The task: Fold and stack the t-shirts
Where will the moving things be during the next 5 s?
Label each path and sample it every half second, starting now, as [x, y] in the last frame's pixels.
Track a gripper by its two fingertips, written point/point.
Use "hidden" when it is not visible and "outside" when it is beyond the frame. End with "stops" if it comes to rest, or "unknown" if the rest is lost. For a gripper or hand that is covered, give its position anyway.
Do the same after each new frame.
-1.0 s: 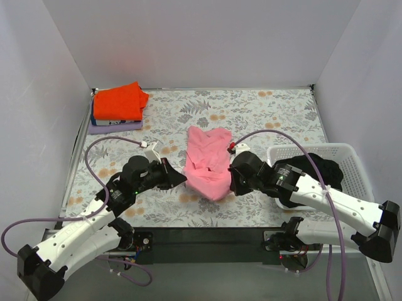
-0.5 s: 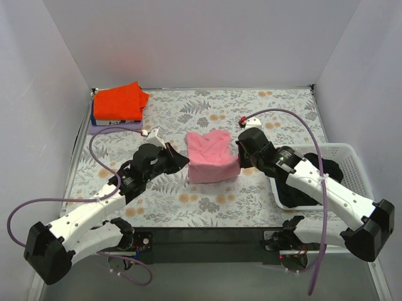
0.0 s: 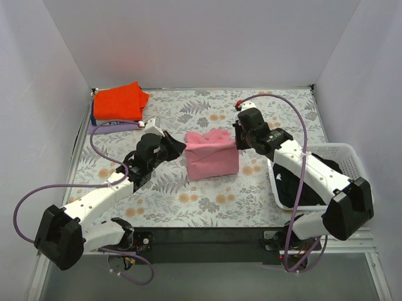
pink t-shirt: [212, 155] [210, 153] [210, 147] [210, 147] [210, 147] [210, 147] [211, 147] [214, 146] [216, 146] [195, 137] [172, 105]
robot's left gripper: [184, 144]/[185, 144] [182, 137]/[183, 137] [170, 121]/[184, 113] [166, 134]/[180, 127] [172, 153]/[185, 145] [180, 157]/[193, 149] [187, 156]/[202, 148] [202, 151]/[215, 144] [208, 150]/[210, 149] [187, 135]/[190, 135] [166, 99]/[169, 100]
robot's right gripper: [238, 141]/[238, 141] [234, 131]/[234, 131] [221, 114]/[240, 111] [226, 125]/[245, 121] [224, 143]/[241, 140] [224, 150]/[240, 148] [225, 152]/[241, 150] [223, 151]/[240, 149] [224, 153]/[240, 151] [226, 144]/[244, 141] [228, 145]/[247, 142]

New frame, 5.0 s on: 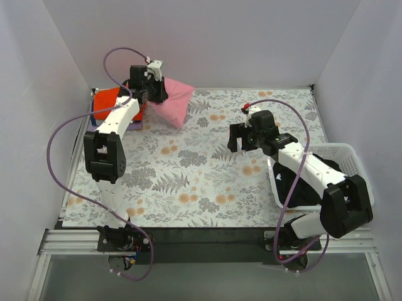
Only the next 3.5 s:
pink t-shirt: [170, 102] [139, 96] [126, 94] [122, 98] stops
robot's left gripper: [165, 96]/[168, 97] [134, 91]/[136, 91] [119, 89]/[121, 89] [101, 100]/[117, 92] [75, 92]/[94, 79] [142, 128]/[163, 120] [164, 153]/[184, 146] [163, 153]/[183, 146]
robot's right gripper: [228, 145]/[247, 142] [230, 149]/[248, 145] [231, 152]/[249, 149] [232, 151]/[251, 147] [235, 150]/[255, 147] [239, 147]/[259, 144] [240, 152]/[260, 149] [240, 152]/[260, 150]

